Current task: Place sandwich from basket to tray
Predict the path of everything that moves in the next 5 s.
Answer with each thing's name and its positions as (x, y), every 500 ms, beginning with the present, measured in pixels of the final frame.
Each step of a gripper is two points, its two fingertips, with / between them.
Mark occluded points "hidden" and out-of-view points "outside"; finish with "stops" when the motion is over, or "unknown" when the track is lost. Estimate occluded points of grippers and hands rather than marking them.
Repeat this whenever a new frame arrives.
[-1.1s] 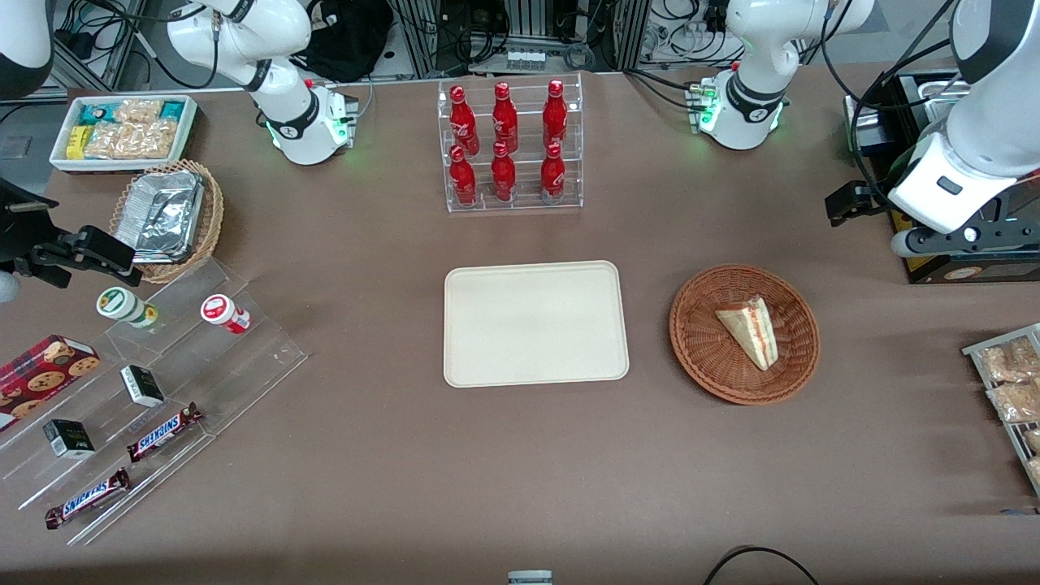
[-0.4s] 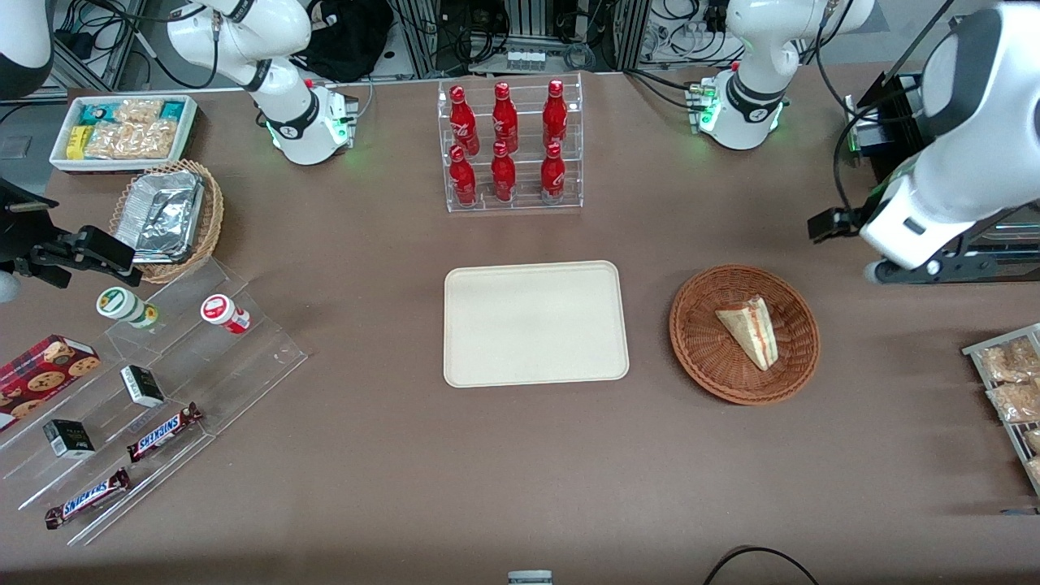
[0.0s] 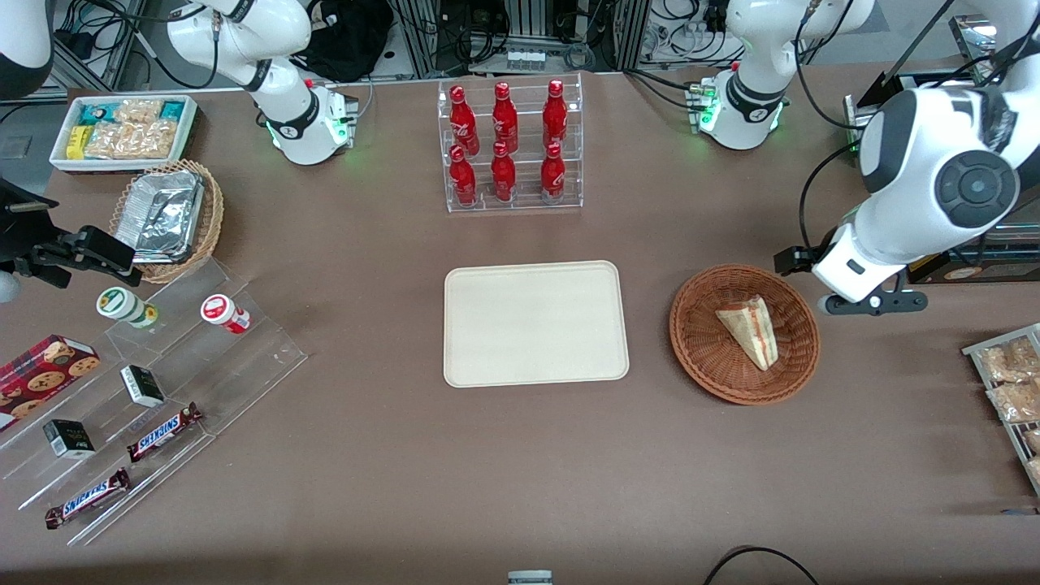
triangular sandwich: (751, 330) (751, 330) (751, 332) (752, 334) (752, 336) (755, 332) (754, 319) (711, 313) (633, 316) (587, 318) (562, 319)
gripper: (784, 271)/(840, 268) (762, 295)/(811, 288) (751, 307)/(791, 286) (738, 315)/(775, 291) (733, 325)/(768, 301) (740, 320)/(755, 310) (758, 298)/(767, 292) (705, 285)/(712, 283) (627, 291)/(634, 290) (557, 289)/(563, 287) (533, 293)/(538, 292)

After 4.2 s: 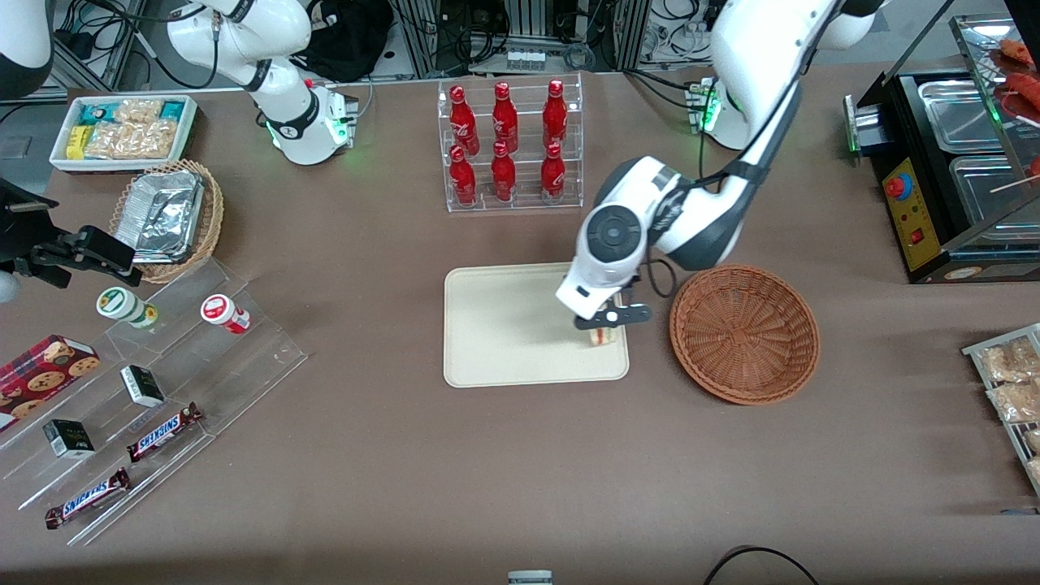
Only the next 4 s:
triangular sandwich: (601, 317) (576, 318) (552, 319) (528, 320) stops
gripper: (598, 289)/(604, 288) (540, 294)/(546, 293) (528, 295)/(534, 294) (514, 303)/(541, 298) (519, 289)/(566, 281) (587, 299)/(635, 285) (694, 302)/(747, 294) (768, 270)/(827, 265) (815, 222)/(878, 220)

